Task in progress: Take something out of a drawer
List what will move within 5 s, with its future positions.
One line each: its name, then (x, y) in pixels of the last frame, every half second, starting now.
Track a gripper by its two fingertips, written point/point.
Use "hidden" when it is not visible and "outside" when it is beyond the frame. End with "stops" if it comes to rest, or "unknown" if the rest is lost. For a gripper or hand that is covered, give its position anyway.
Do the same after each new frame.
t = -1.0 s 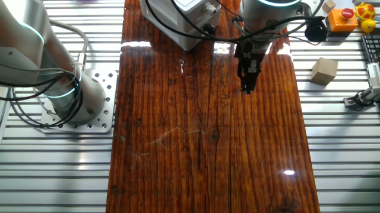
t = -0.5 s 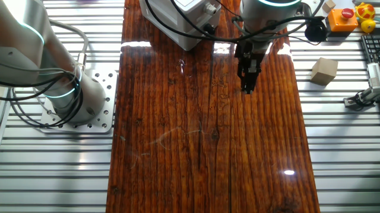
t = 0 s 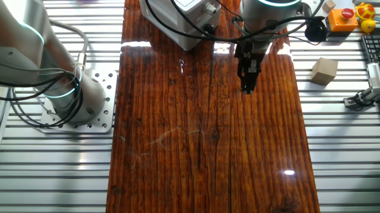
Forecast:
gripper: (241, 60)/(244, 91) (240, 62)/(244, 90) (239, 72)/(244, 84) (241, 78)/(242, 79) (240, 78)/(242, 79) (240, 78)/(242, 79) (240, 78)/(242, 79) (240, 78)/(242, 79) (241, 77)/(241, 77) (241, 76)/(241, 76) (240, 72)/(240, 72)

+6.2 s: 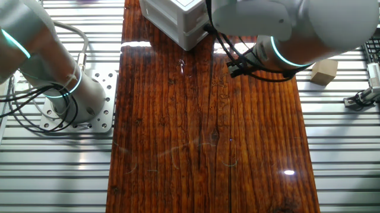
gripper: (239, 71)/(239, 71) (239, 71)/(239, 71) (239, 71)/(239, 71) (238, 69)/(238, 69) (231, 63)/(231, 63) (226, 53)/(226, 53) (224, 49)/(224, 49) (221, 50)/(226, 47) (221, 50)/(226, 47) (223, 49)/(224, 49) (222, 50)/(227, 48)

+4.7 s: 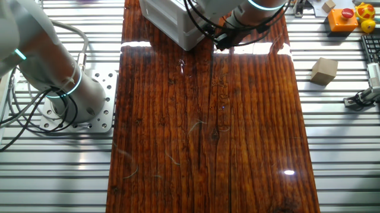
gripper: (223, 50)/(225, 48) (221, 50)/(226, 48) (221, 47)/(226, 44) (217, 39)/(226, 34) (214, 38)/(222, 32) (211, 37)/(219, 31) (210, 38)/(218, 31) (212, 36)/(216, 33) (212, 38)/(217, 34) (214, 40)/(218, 37) (216, 42)/(220, 39)

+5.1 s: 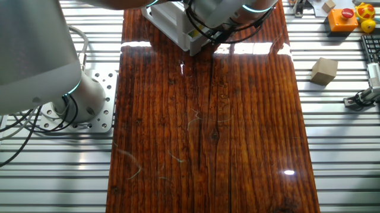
white drawer with black knob: (196, 22) (197, 24) (198, 25) (199, 27) (202, 30) (205, 34) (207, 37) (208, 39) (209, 39) stops
yellow box with green push button: (196, 25) (197, 26) (198, 27) (199, 29) (202, 32) (204, 36) (206, 38) (207, 39) (208, 40) stops
gripper: (216, 43)/(221, 40) (217, 44)/(221, 41) (219, 46)/(223, 42) (221, 48)/(226, 45) (224, 52)/(229, 49) (228, 56)/(232, 52) (230, 58)/(234, 54) (231, 59)/(236, 55) (232, 61)/(236, 57) stops

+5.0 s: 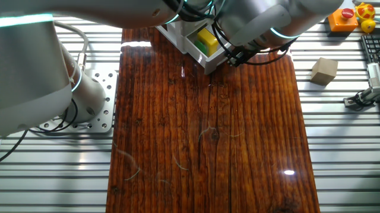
gripper: (233, 63)/(237, 60) (233, 64)/(238, 60) (230, 58)/(242, 49) (223, 45)/(236, 34) (214, 46)/(227, 35) (211, 44)/(224, 34) (208, 44)/(224, 31) (207, 46)/(223, 32) (207, 46)/(223, 32) (208, 47)/(223, 34) (208, 46)/(222, 35)

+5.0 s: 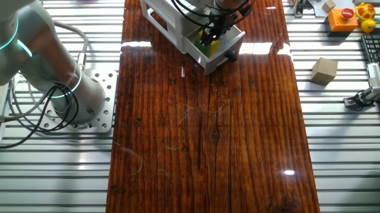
yellow box with green push button: (210, 43) (211, 42) (212, 41) (212, 40) (213, 40) (213, 39) (215, 39) (217, 39) (224, 43) (234, 56) (237, 64)
gripper: (208, 46)/(222, 35) (210, 46)/(224, 36) (211, 43)/(225, 34) (211, 42)/(226, 32) (211, 44)/(227, 34) (211, 42)/(227, 33) (213, 42)/(228, 32) (215, 42)/(231, 32) (221, 46)/(238, 37) (233, 60)/(250, 51) (233, 69)/(251, 60)

